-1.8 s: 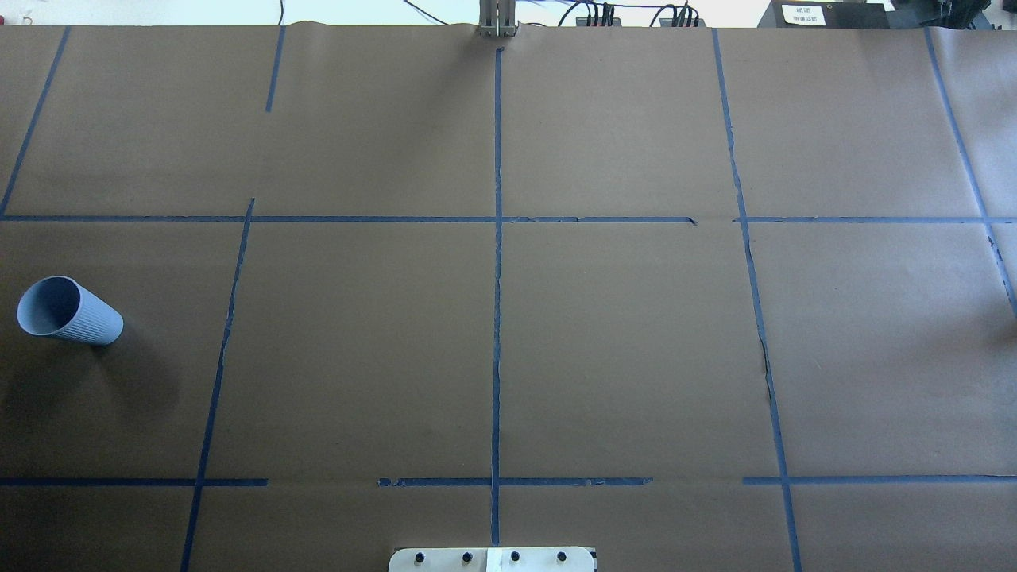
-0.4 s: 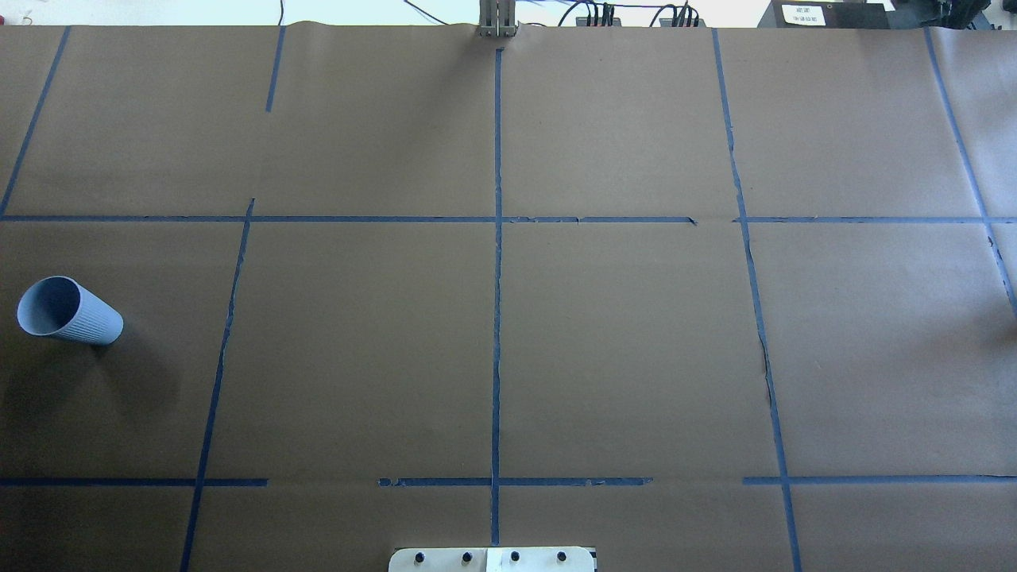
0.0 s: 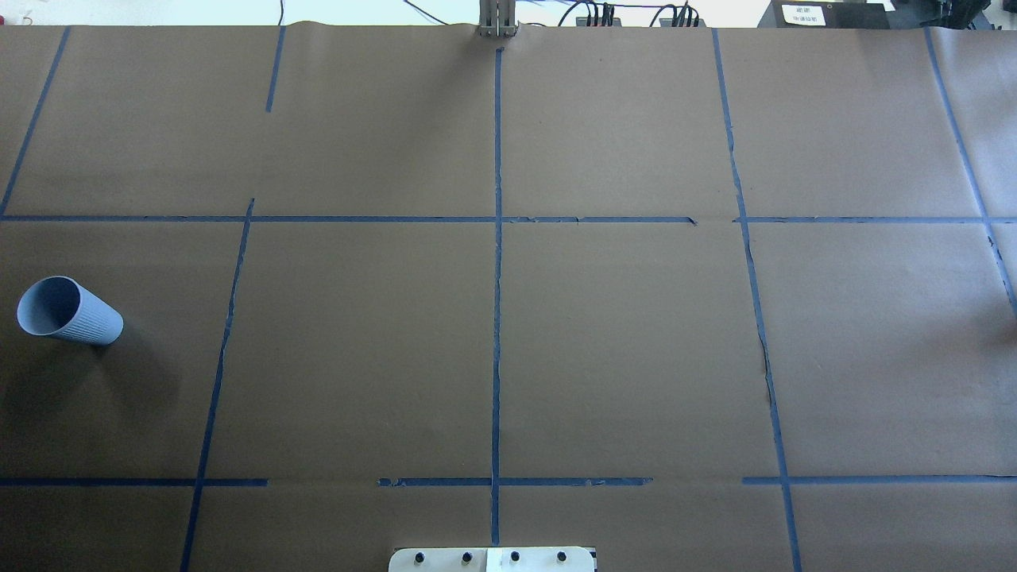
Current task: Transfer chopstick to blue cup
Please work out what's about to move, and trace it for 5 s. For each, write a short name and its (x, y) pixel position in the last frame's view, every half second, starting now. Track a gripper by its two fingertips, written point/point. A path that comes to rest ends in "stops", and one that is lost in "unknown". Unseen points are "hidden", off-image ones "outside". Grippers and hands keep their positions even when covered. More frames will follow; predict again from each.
blue cup: (70, 311) (70, 311) (70, 311) (70, 311) (70, 311) (74, 310) (78, 307) (227, 280) (345, 289) (449, 310) (497, 322)
robot's left gripper: outside outside outside/(28, 305) outside/(45, 306) (9, 318)/(59, 315) (52, 319)/(61, 319) (57, 308)/(60, 308) (166, 278)/(169, 278) (380, 308)/(383, 307) (453, 325)/(456, 324) (473, 335)/(475, 335)

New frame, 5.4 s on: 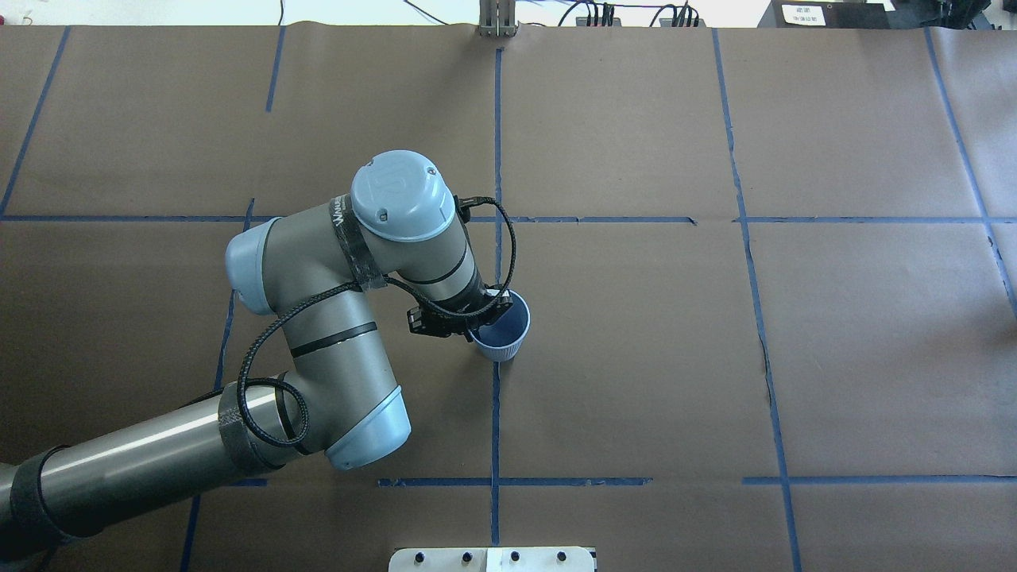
robot's left gripper: (474, 338)/(476, 337) (469, 340)/(483, 336) (448, 336)/(504, 321) (389, 297)/(459, 276) (265, 250)/(341, 225) (137, 222)/(222, 205) (88, 217)/(175, 202) stops

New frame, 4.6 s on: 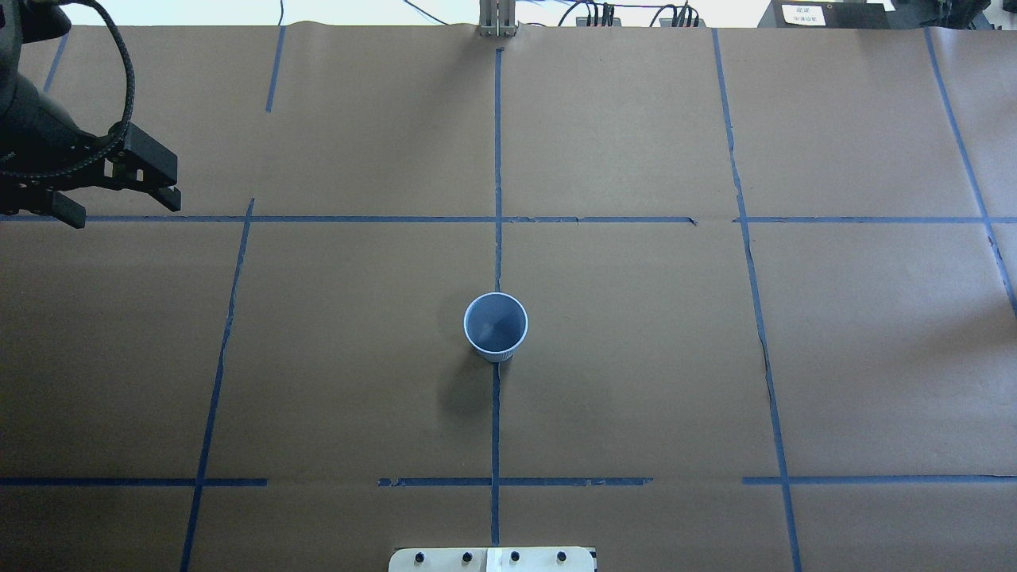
pink chopstick: hidden hidden hidden hidden hidden hidden (984, 62) (876, 88) (700, 132) (564, 190) (501, 238)
robot's left gripper: (87, 219)/(174, 204) (88, 219)/(176, 204) (92, 221)/(179, 205) (92, 223)/(179, 207) (93, 224)/(180, 208) (94, 226)/(181, 210) (92, 225)/(179, 210) (74, 218)/(161, 209) outside/(62, 204) outside outside
robot's right gripper: outside outside outside outside outside outside outside outside (718, 41)/(725, 41) (560, 135)/(568, 135) (493, 191)/(501, 190)

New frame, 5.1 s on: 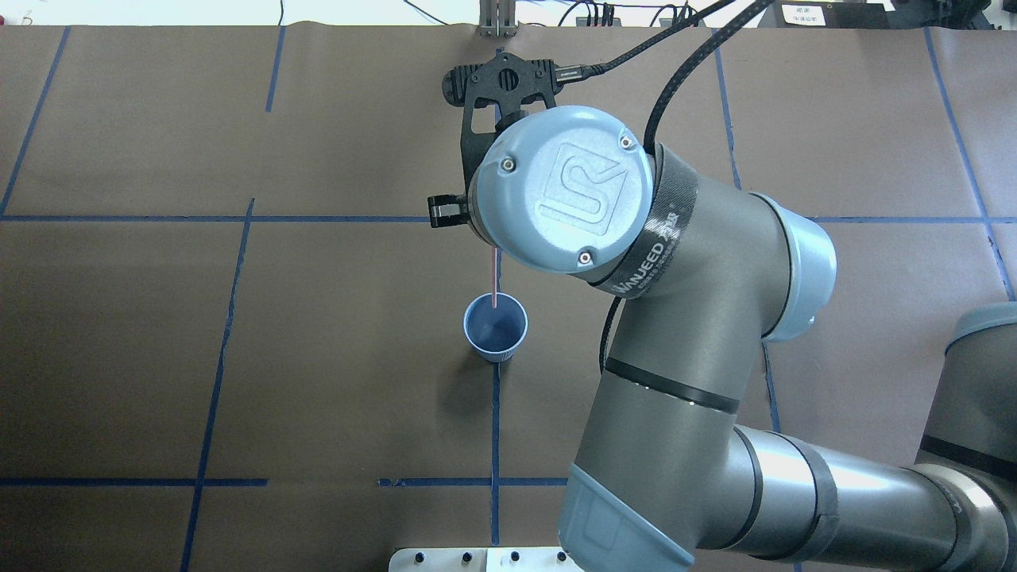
pink chopstick: (496, 248) (497, 274) (495, 287) stops
robot's right gripper: (489, 203)/(497, 202) (487, 236)/(494, 235) (473, 257)/(502, 252) (465, 235)/(544, 224) (629, 149)/(710, 134) (878, 130)/(950, 108) outside outside outside outside outside

